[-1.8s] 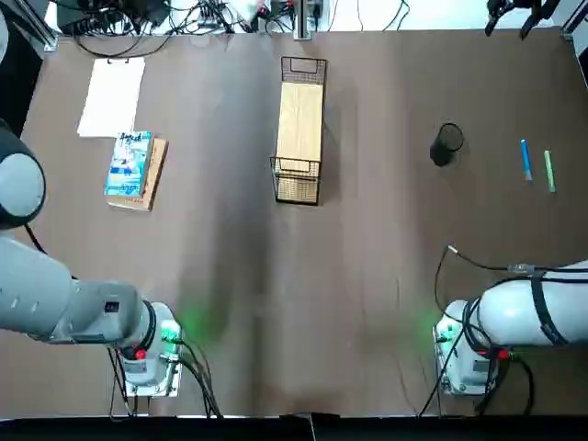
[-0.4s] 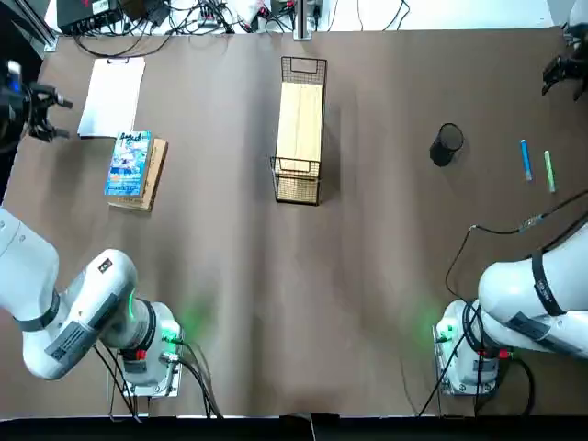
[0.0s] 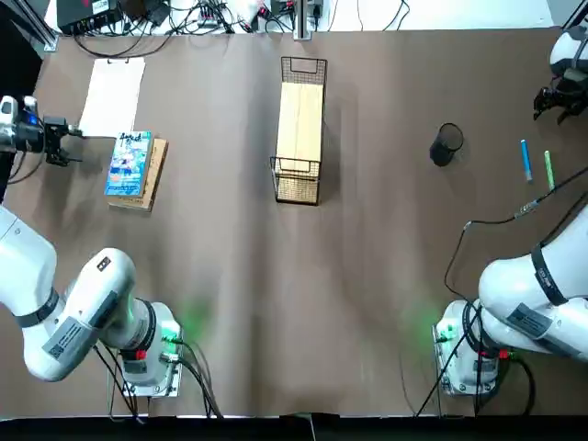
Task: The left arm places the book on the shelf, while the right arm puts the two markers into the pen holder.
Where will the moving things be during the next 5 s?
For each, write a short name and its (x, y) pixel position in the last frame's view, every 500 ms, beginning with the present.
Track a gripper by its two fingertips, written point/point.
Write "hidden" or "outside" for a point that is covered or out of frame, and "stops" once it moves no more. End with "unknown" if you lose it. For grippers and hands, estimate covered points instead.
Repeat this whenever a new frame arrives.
blue illustrated book: (129, 164) (129, 164) (129, 164) (129, 164) (130, 163) (128, 156) (127, 128) (130, 98) (139, 82) (176, 84) (224, 90)
tan book: (139, 174) (139, 174) (139, 174) (138, 174) (137, 173) (135, 171) (130, 163) (133, 158) (142, 161) stops
blue marker: (526, 160) (526, 160) (526, 160) (526, 160) (529, 158) (527, 132) (513, 117) (495, 108) (479, 102) (465, 108) (455, 114)
left gripper: (83, 133)/(81, 161) (100, 145)/(97, 169) (111, 152)/(108, 175) (115, 159)/(112, 169) (116, 162)/(113, 167) (112, 150)/(110, 156) (110, 120)/(107, 127) (112, 89)/(109, 96) (120, 72)/(117, 78) (157, 75)/(154, 81) (206, 82)/(204, 88)
right gripper: (535, 119)/(559, 124) (526, 138)/(544, 142) (519, 153)/(533, 157) (522, 154)/(529, 156) (524, 151)/(529, 154) (521, 124)/(525, 127) (506, 108)/(510, 111) (490, 100)/(493, 103) (475, 94)/(479, 97) (463, 98)/(466, 102) (454, 103)/(457, 109)

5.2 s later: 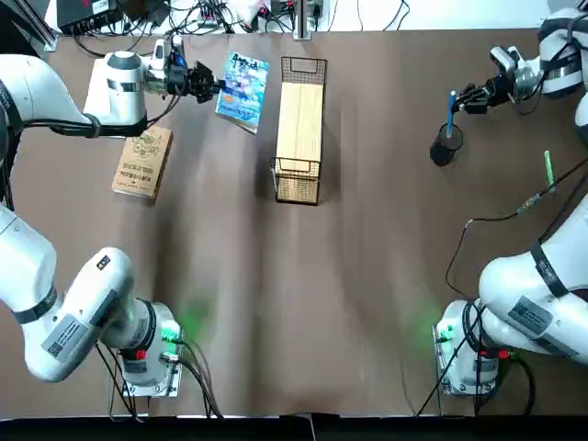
blue illustrated book: (243, 92) (250, 90) (258, 88) (268, 89) (284, 98) (288, 109) (291, 115) (292, 118) stops
blue marker: (451, 116) (449, 126) (446, 136) (445, 142) stops
green marker: (549, 171) (549, 171) (549, 171) (549, 171) (549, 171) (549, 171) (549, 171) (547, 170) (544, 168) (534, 151) (520, 126)
left gripper: (225, 84)/(222, 89) (232, 82)/(230, 87) (240, 79)/(237, 86) (250, 81)/(247, 87) (268, 88)/(265, 95) (273, 99)/(270, 105) (275, 107)/(272, 113) (277, 106)/(273, 118) (278, 103)/(272, 122) (277, 102)/(269, 124) (273, 100)/(263, 122)
right gripper: (451, 105)/(454, 110) (470, 95)/(472, 101) (489, 85)/(491, 91) (516, 88)/(519, 93) (560, 113)/(564, 119) (556, 141)/(576, 150) (544, 157)/(560, 162) (540, 159)/(552, 162) (540, 158)/(546, 160) (529, 139)/(534, 141) (514, 113)/(518, 116)

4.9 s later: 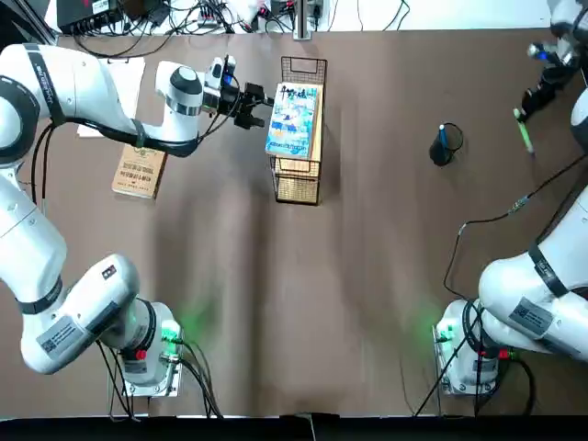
green marker: (524, 130) (495, 99) (485, 100) (471, 115) (457, 130) (444, 143) stops
left gripper: (275, 102)/(265, 124) (263, 84)/(253, 107) (246, 61)/(238, 84) (214, 58)/(200, 75) (182, 56)/(163, 65) (153, 53)/(128, 57) outside outside outside outside outside
right gripper: (517, 118)/(522, 120) (493, 85)/(497, 89) (489, 85)/(490, 92) (480, 92)/(482, 99) (471, 99)/(475, 106) (464, 105)/(468, 112) (470, 89)/(474, 95) (473, 77)/(478, 82) (472, 63)/(483, 68) (478, 46)/(494, 51) (481, 43)/(505, 46)

